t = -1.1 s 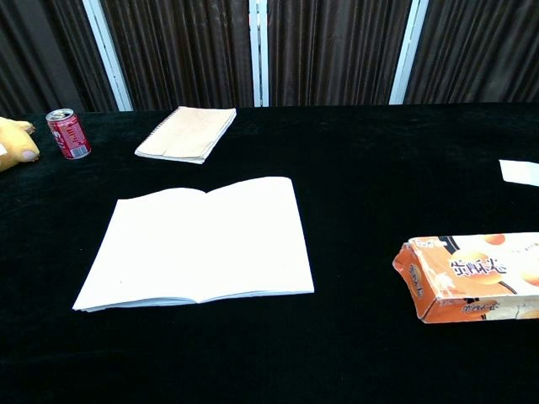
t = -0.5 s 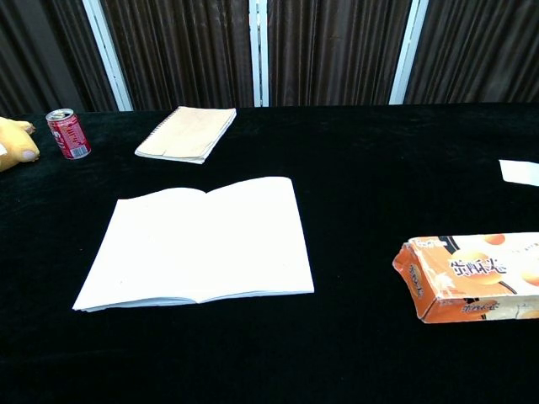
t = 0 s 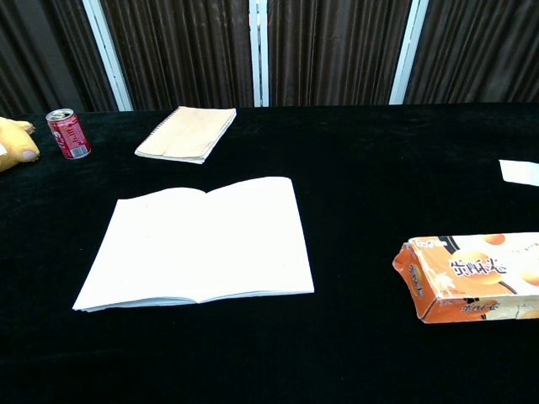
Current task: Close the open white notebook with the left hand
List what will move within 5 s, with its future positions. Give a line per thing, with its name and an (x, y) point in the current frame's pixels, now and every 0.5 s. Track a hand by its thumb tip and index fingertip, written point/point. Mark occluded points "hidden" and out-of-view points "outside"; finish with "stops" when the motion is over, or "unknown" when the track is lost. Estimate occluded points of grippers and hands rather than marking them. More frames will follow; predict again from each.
white notebook: (202, 245) (202, 245) (202, 245) (203, 244) (202, 245) (201, 243) (198, 237) (198, 227) (216, 222) (235, 231) (238, 240)
left robot hand: outside (19, 289)/(61, 183) (70, 311)/(109, 205) (95, 313)/(136, 215) (108, 316)/(150, 223) (110, 305)/(146, 217) (111, 269)/(150, 200) (121, 237)/(160, 162) (151, 217)/(189, 130) (169, 212)/(203, 119) (168, 214)/(201, 117)

